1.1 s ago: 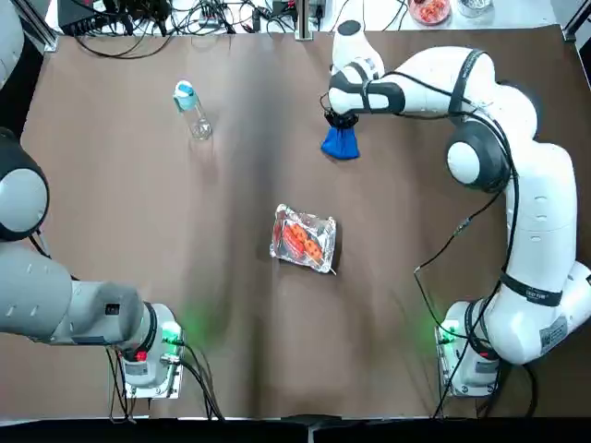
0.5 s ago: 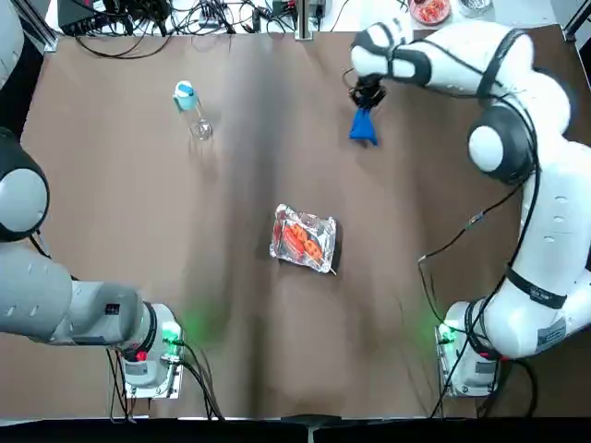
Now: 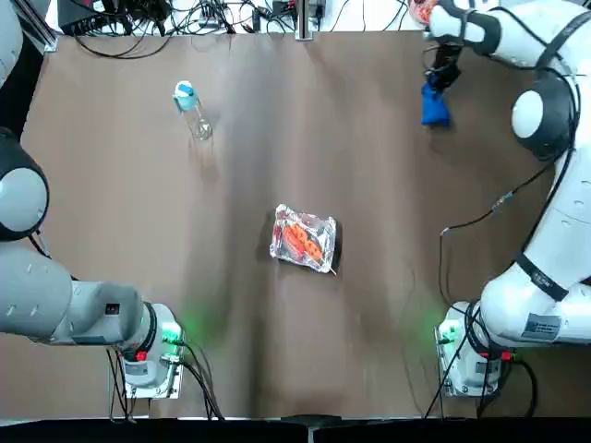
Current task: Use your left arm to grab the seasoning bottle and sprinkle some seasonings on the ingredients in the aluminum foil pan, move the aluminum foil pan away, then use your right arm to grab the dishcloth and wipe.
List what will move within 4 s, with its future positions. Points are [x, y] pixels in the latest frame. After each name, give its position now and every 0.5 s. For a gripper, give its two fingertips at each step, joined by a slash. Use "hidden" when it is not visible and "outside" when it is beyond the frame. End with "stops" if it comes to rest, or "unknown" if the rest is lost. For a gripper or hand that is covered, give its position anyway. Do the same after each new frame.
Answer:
blue dishcloth: [434, 106] [448, 105] [445, 109] [442, 112] stops
right gripper: [431, 88]/[437, 90] [444, 89]/[449, 93] [438, 92]/[450, 96] [431, 94]/[451, 99] [430, 80]/[454, 80] [454, 33]/[484, 30] [459, 31]/[492, 25] [467, 43]/[501, 37] [468, 51]/[503, 44]

